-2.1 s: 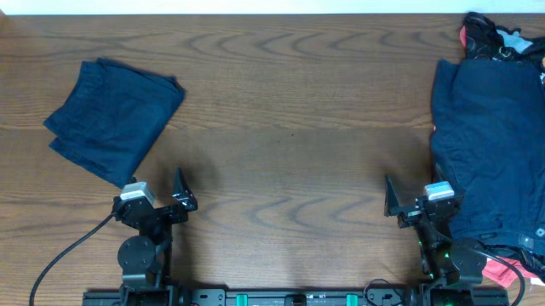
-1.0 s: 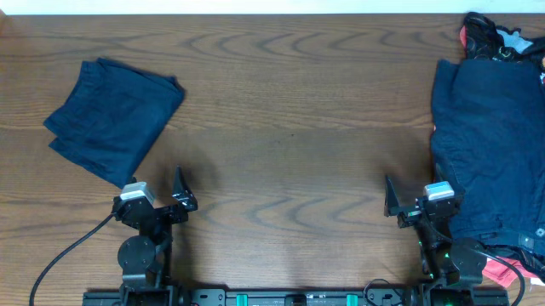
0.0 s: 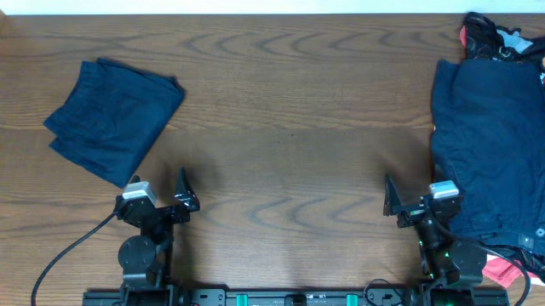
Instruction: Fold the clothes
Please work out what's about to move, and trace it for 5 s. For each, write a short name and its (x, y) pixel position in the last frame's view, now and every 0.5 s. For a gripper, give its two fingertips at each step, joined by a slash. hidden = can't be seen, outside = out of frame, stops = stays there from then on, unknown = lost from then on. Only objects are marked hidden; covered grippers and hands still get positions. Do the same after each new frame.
navy blue shorts: (494, 155) (494, 155) (494, 155) (494, 155) (494, 153) (494, 150) (492, 149) (466, 141) (398, 128) (375, 128) (375, 128)
robot's left gripper: (141, 170)/(185, 165) (140, 156)/(185, 148) (149, 154)/(192, 145) (149, 154)/(192, 146) (149, 154)/(192, 146) (149, 154)/(192, 146) (149, 154)/(192, 146) (149, 154)/(192, 145) (149, 152)/(192, 143) (187, 152)/(221, 136) (262, 173)/(292, 159)
robot's right gripper: (387, 174)/(433, 166) (400, 154)/(446, 154) (408, 134)/(449, 137) (428, 151)/(449, 155) (450, 144)/(450, 144) (449, 138)/(453, 139) (442, 143)/(444, 143) (402, 113)/(402, 113) (274, 101)/(287, 98) (357, 110)/(401, 111) (418, 122)/(465, 132)

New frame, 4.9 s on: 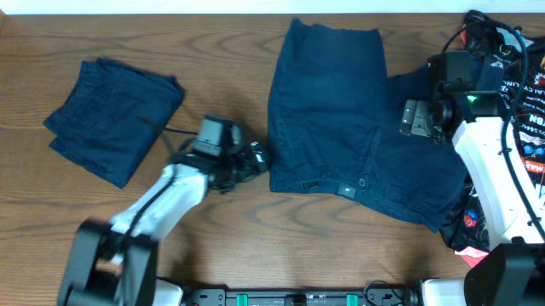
navy blue shorts: (375, 128) (351, 131) (291, 134) (253, 132) (251, 132) (249, 132) (247, 132) (267, 135) (288, 139) (297, 134) (288, 121)
robot's left gripper: (249, 170)/(280, 156) (289, 176)/(290, 175) (149, 89)/(173, 77) (180, 179)/(216, 158) (202, 224)/(229, 194) (215, 214)/(216, 213) (216, 226)/(217, 225) (213, 227)/(213, 226) (243, 231)/(244, 231) (236, 171)/(237, 171) (196, 137)/(197, 136)
robot's right gripper: (415, 120)/(461, 129) (420, 124)/(466, 135) (417, 125)/(463, 135) (381, 135)/(422, 143) (366, 151)/(401, 171) (360, 155)/(392, 177) (350, 172)/(374, 191) (369, 191)/(369, 191) (432, 164)/(432, 164) (432, 91)/(432, 91) (356, 45)/(356, 45)

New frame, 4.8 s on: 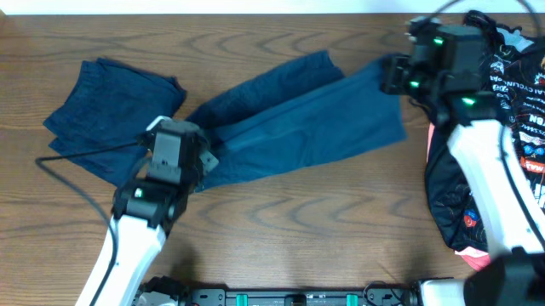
navy blue shorts: (294, 123) (280, 118) (273, 116) (285, 121) (281, 132) (273, 144) (264, 157) (267, 160) (274, 160) (291, 164) (301, 166)
robot's left gripper: (206, 143)/(207, 142) (177, 132)/(190, 113) (173, 166)/(198, 136) (186, 161)/(211, 133) (217, 144)/(224, 137) (212, 146)/(213, 146) (207, 132)/(207, 131) (213, 133)/(214, 132) (227, 133)/(228, 132) (307, 139)/(322, 139) (269, 105)/(288, 102)
robot's right gripper: (382, 57)/(382, 57) (330, 38)/(352, 38) (329, 101)/(362, 102) (358, 136)/(385, 138) (372, 144)/(404, 147) (343, 126)/(348, 126) (237, 183)/(241, 180) (262, 159)/(279, 153) (331, 162)/(346, 159) (329, 164)/(349, 162) (365, 111)/(391, 112)

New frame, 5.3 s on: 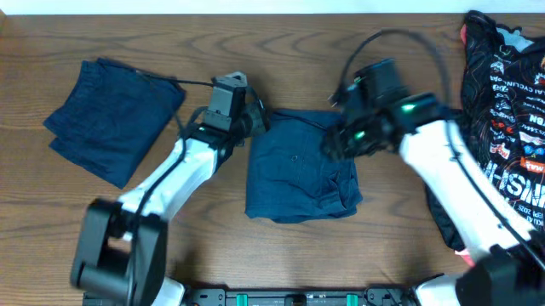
navy blue shorts: (301, 166) (305, 173) (298, 180) (296, 181) (285, 169) (240, 141) (121, 98) (119, 111) stops
folded navy garment: (113, 119) (113, 119) (113, 119) (113, 119) (113, 119) (110, 120) (98, 126) stops
robot's left gripper: (257, 108)/(275, 104) (261, 161)/(266, 160) (242, 172)/(274, 164) (247, 125)/(281, 136) (270, 150)/(280, 154) (221, 97)/(222, 97) (56, 102)/(84, 87) (75, 103)/(109, 79) (192, 153)/(231, 150) (168, 155)/(214, 160) (133, 186)/(190, 196)
robot's right gripper: (320, 149)/(343, 145) (319, 199)/(343, 195) (341, 139)/(371, 138) (346, 127)/(384, 125) (347, 132)/(385, 131) (348, 135)/(386, 134) (348, 136)/(386, 135) (345, 131)/(387, 131) (359, 134)/(400, 137) (384, 126)/(431, 129) (401, 194)/(449, 198)

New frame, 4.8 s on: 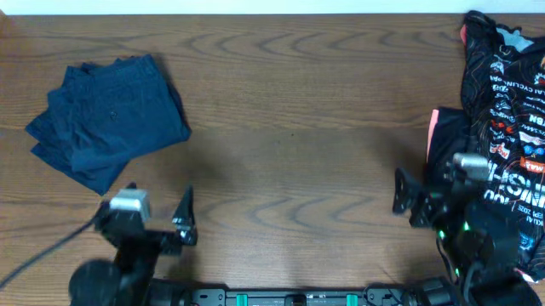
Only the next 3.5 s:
robot's left gripper: (142, 176)/(196, 185) (139, 195)/(193, 204) (149, 221)/(198, 228) (149, 221)/(199, 228) (149, 221)/(199, 228) (149, 221)/(199, 228) (144, 215)/(194, 219) (149, 167)/(197, 170)
robot's right gripper: (398, 168)/(447, 171) (400, 214)/(448, 218) (409, 205)/(457, 211) (410, 163)/(457, 167) (401, 167)/(446, 170) stops

